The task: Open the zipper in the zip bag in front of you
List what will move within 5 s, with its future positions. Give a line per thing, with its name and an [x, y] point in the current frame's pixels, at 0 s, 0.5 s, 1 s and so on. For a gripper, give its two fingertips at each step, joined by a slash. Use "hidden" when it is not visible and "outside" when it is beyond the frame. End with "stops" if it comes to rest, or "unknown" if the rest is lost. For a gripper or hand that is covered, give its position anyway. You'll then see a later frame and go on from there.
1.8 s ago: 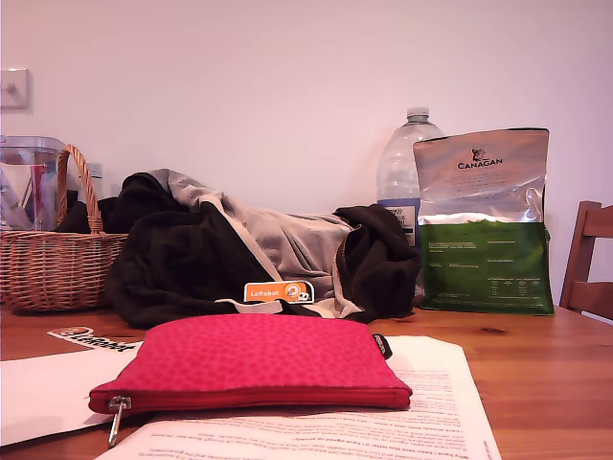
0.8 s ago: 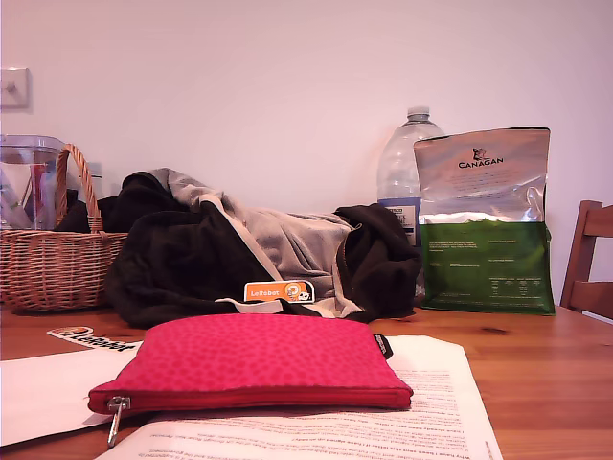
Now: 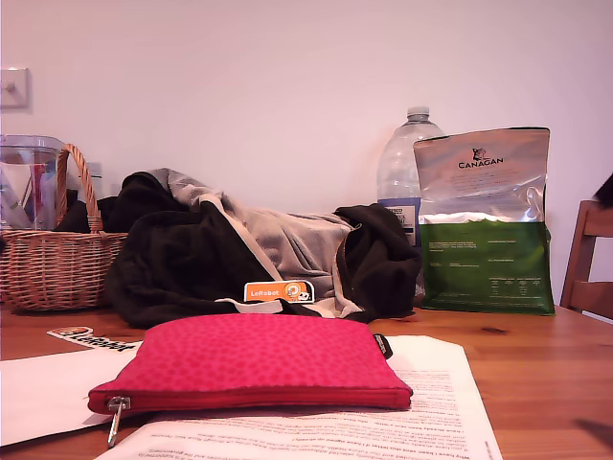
pink zipper pouch: [253, 364] [253, 364] [253, 364] [253, 364] [253, 364] [253, 364] [258, 362] [268, 356] [286, 343] [300, 333] [308, 330]
robot's left gripper: outside [34, 247]/[35, 246] [48, 334]/[70, 316] [75, 357]/[107, 324] [77, 405]/[110, 372] [85, 406]/[117, 374] [95, 417]/[127, 385] [131, 373]/[135, 369] [158, 340]/[160, 336] [176, 310]/[179, 306] [180, 306]/[182, 302]
robot's right gripper: [605, 205]/[606, 205] [496, 217]/[496, 217] [476, 235]/[477, 234] [469, 226]/[470, 225] [465, 221]/[466, 221] [463, 218]/[464, 218] [463, 218]/[464, 217] [444, 213]/[444, 212] [378, 165]/[383, 167] [280, 170]/[294, 175] [329, 171]/[343, 176]

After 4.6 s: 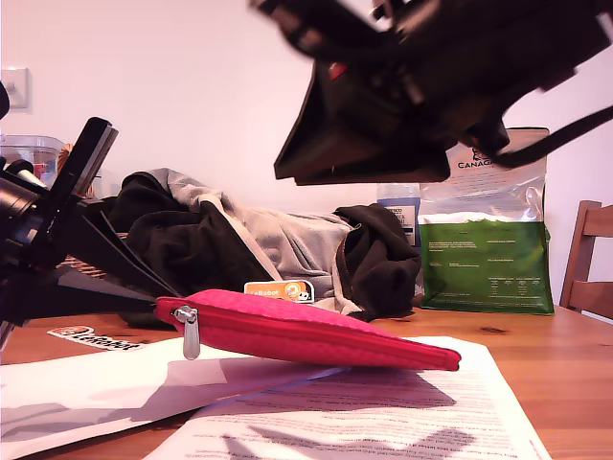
pink zipper pouch: [303, 331] [309, 330] [312, 329] [316, 328] [323, 325] [325, 323] [327, 321] [328, 320] [329, 321] [329, 322] [326, 328]
robot's left gripper: [177, 309]/[179, 305] [180, 305]/[182, 301] [182, 303]/[183, 299] [182, 303]/[184, 299] [186, 294]/[188, 290] [190, 284]/[192, 280] stops
robot's right gripper: [279, 169]/[293, 173] [339, 203]/[354, 206] [277, 254]/[303, 259] [173, 280]/[206, 284] [175, 301]/[208, 305] [178, 306]/[209, 310] [193, 311]/[219, 314] [188, 313]/[205, 316] [189, 313]/[190, 313] [178, 318]/[180, 318] [178, 329]/[179, 329]

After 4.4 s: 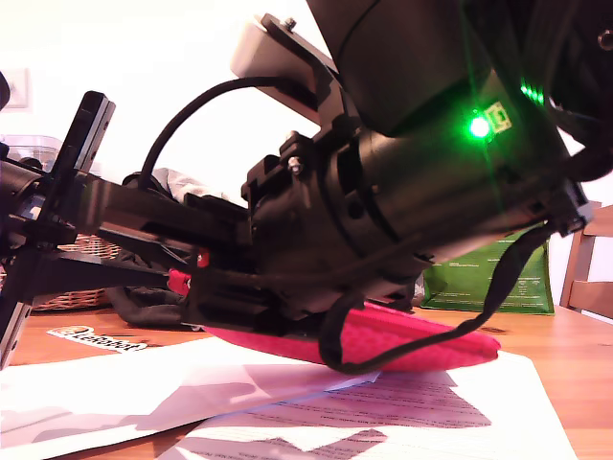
pink zipper pouch: [329, 321] [327, 326] [324, 332] [321, 337] [308, 334] [296, 336] [289, 340] [282, 341] [277, 332] [276, 332] [264, 332]
robot's left gripper: [190, 282]/[191, 278] [187, 282]/[189, 278] [187, 285]/[189, 281] [181, 286]/[182, 282] [167, 284]/[168, 280] [159, 295]/[160, 291] [153, 300]/[154, 297] [148, 300]/[149, 296] [144, 303]/[146, 300] [143, 304]/[145, 301] [139, 305]/[141, 302]
robot's right gripper: [181, 316]/[182, 316] [176, 324]/[178, 325] [191, 335]/[193, 335] [214, 358]/[216, 358] [239, 366]/[240, 366] [261, 390]/[262, 390] [299, 390]/[301, 390] [343, 414]/[344, 414] [395, 372]/[396, 372] [434, 392]/[435, 392] [419, 403]/[434, 399]

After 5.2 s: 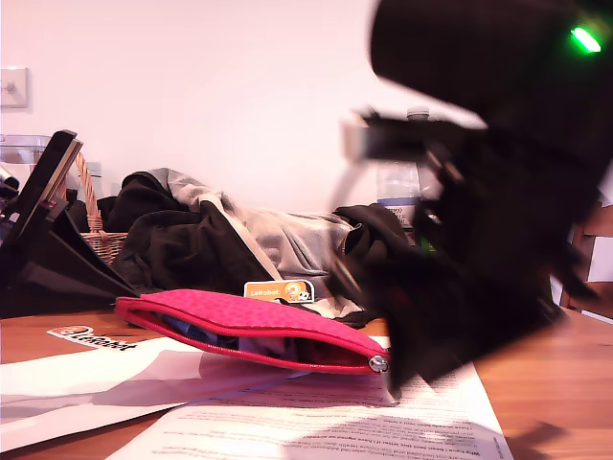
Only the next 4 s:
pink zipper pouch: [255, 333] [252, 344] [250, 356] stops
robot's left gripper: [136, 305]/[138, 302] [131, 314]/[138, 304] [110, 352]/[127, 334] [123, 318]/[139, 311] [121, 202]/[121, 202] [133, 161]/[133, 161] [82, 150]/[83, 150] [35, 123]/[36, 123] [8, 165]/[9, 165]
robot's right gripper: [393, 397]/[425, 388] [331, 224]/[332, 224] [328, 224]/[329, 224] [335, 224]/[336, 224] [356, 187]/[357, 187] [412, 201]/[413, 201] [479, 151]/[480, 151] [552, 83]/[552, 83] [590, 137]/[591, 137]

